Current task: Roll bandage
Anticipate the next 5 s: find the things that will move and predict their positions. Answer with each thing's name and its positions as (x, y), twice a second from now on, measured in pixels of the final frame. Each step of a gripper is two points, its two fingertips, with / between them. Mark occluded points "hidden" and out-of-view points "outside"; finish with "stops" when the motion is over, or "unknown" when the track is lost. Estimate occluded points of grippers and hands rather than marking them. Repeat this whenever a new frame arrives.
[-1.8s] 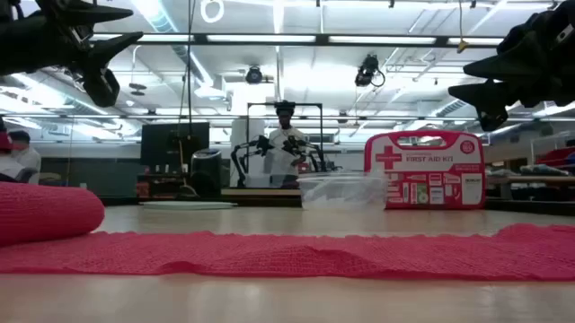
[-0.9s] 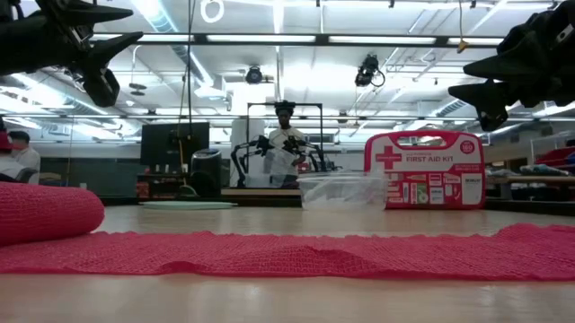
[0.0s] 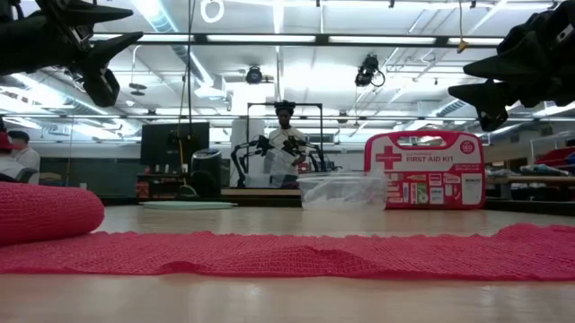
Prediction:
robot's left gripper: (142, 34)/(133, 14) (142, 34)/(133, 14) (142, 34)/(133, 14) (142, 34)/(133, 14) (142, 34)/(133, 14) (143, 36)/(134, 16) (143, 37)/(135, 17) (142, 36)/(133, 16) (143, 37)/(134, 18) (143, 36)/(134, 17) (144, 45)/(136, 26)
robot's right gripper: (464, 72)/(450, 92) (464, 72)/(450, 92) (464, 72)/(450, 92) (464, 72)/(450, 92) (464, 72)/(450, 92) (464, 72)/(450, 92) (464, 72)/(450, 92) (464, 72)/(450, 92) (464, 72)/(450, 92) (464, 72)/(450, 92) (464, 50)/(449, 71)

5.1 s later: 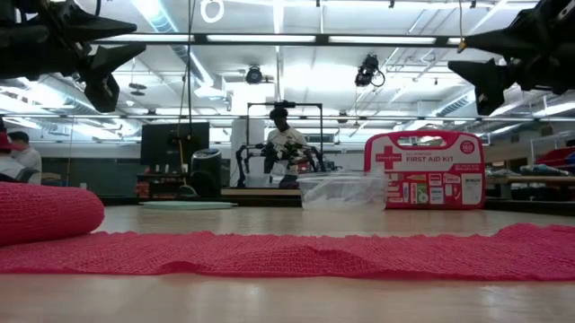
robot's left gripper: (145, 48)/(136, 30) (145, 79)/(138, 63) (150, 86)/(143, 71) (151, 98)/(144, 86) (143, 52)/(127, 34) (108, 62)/(87, 40) (98, 66)/(73, 44) (60, 126)/(28, 110) (36, 151)/outside (43, 175)/outside (87, 183)/(44, 184)
robot's right gripper: (464, 42)/(449, 65) (458, 49)/(446, 72) (450, 70)/(441, 93) (428, 61)/(419, 84) (379, 45)/(371, 68) (343, 28)/(339, 53) (342, 75)/(338, 100) (334, 118)/(330, 143) (396, 142)/(369, 158) (401, 158)/(380, 171) (399, 157)/(378, 171)

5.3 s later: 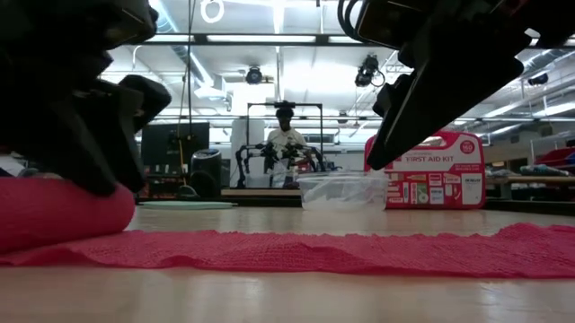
red bandage roll: (54, 212) (45, 211) (56, 213) (67, 216) (78, 219) (82, 217) (85, 218) (85, 218) (92, 219) (104, 220) (140, 221)
robot's left gripper: (142, 186)/(114, 190) (110, 137)/(73, 129) (58, 178)/(11, 176) (90, 193)/(46, 194) (160, 208)/(125, 215) (222, 156)/(195, 156) (126, 168)/(88, 167) (103, 172)/(60, 172) (125, 176)/(86, 177) (156, 181)/(123, 180) (205, 198)/(177, 198)
robot's right gripper: (391, 151)/(373, 166) (385, 153)/(369, 167) (393, 153)/(376, 168) (396, 154)/(379, 169) (413, 142)/(396, 160) (403, 104)/(389, 126) (414, 119)/(401, 134) (439, 131)/(422, 143) (453, 131)/(434, 145) (466, 138)/(446, 150) (483, 91)/(465, 108)

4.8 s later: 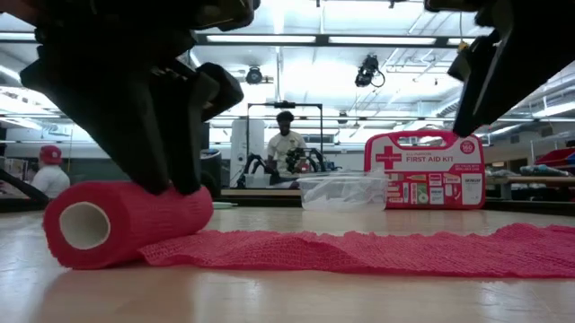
red bandage roll: (127, 222) (166, 221) (177, 219) (178, 218) (189, 219) (218, 223) (237, 223) (248, 222) (259, 220) (302, 228) (338, 230)
robot's left gripper: (191, 196)/(160, 196) (260, 231)/(237, 236) (303, 173)/(287, 172) (209, 162)/(184, 160) (218, 182)/(192, 181) (273, 195)/(251, 197) (363, 211)/(355, 221) (324, 148)/(311, 148) (275, 174)/(252, 176) (345, 175)/(332, 176) (435, 190)/(440, 196)
robot's right gripper: (480, 119)/(459, 132) (483, 58)/(465, 80) (465, 63)/(452, 81) (465, 63)/(452, 81) (463, 63)/(450, 80) (465, 62)/(452, 80) (523, 70)/(503, 93) (516, 76)/(498, 95) (535, 76)/(513, 97) outside outside/(572, 143)

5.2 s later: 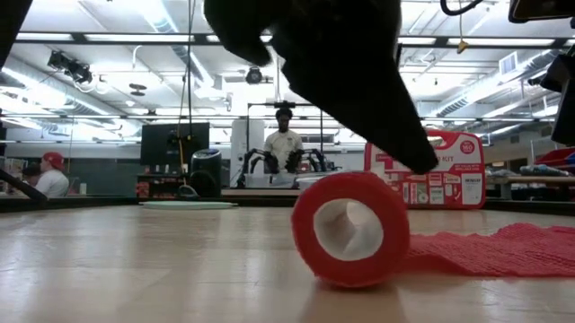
red bandage roll: (350, 229) (354, 229) (381, 227) (413, 225) (434, 229) (440, 228) (477, 231) (477, 229) (459, 229) (486, 232) (512, 232)
robot's left gripper: (424, 161)/(426, 164) (328, 145)/(308, 138) (396, 178)/(390, 177) (436, 173)/(446, 176) (504, 207)/(528, 213) (437, 144)/(442, 141) (434, 184)/(437, 186) (571, 127)/outside (427, 144)/(429, 141) (486, 173)/(499, 174) outside
robot's right gripper: outside/(567, 141) outside/(565, 141) outside outside outside outside outside outside outside outside outside

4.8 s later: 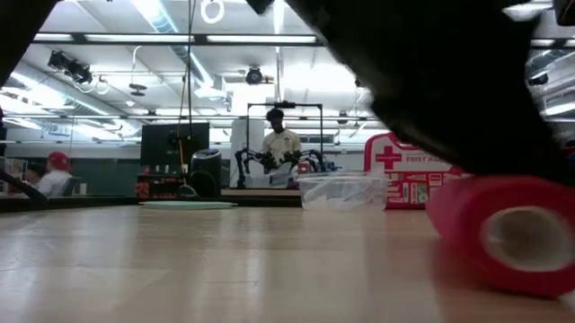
red bandage roll: (509, 233) (515, 231) (525, 229) (535, 228) (545, 225) (535, 227) (544, 225) (557, 218) (544, 223) (543, 224) (555, 220)
robot's left gripper: (563, 203)/outside outside (452, 143)/(456, 139) (496, 176)/(505, 177) outside (570, 117)/outside outside outside (556, 127)/outside (512, 164)/(523, 161) outside

